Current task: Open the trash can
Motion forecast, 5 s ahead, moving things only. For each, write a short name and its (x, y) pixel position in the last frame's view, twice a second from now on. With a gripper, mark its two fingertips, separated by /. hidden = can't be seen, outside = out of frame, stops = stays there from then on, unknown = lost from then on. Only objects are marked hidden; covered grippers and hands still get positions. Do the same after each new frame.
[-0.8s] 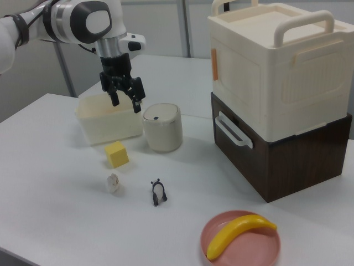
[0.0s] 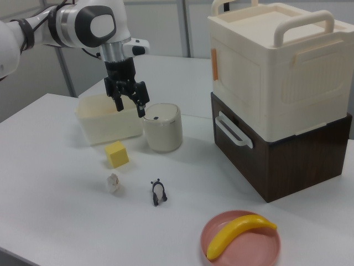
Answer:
small white trash can: (163, 127) (163, 127) (163, 127) (163, 127) (163, 127) (163, 127) (163, 127) (163, 127) (163, 127) (163, 124) (163, 119)
gripper: (143, 116)/(123, 111) (143, 117)/(124, 112) (147, 119)/(129, 114) (149, 120)/(127, 117) (149, 122)/(125, 120) (156, 116)/(139, 114) (151, 113)/(150, 113) (152, 114)/(152, 114) (155, 117)/(154, 117) (151, 118)/(148, 118) (140, 115)/(118, 113)

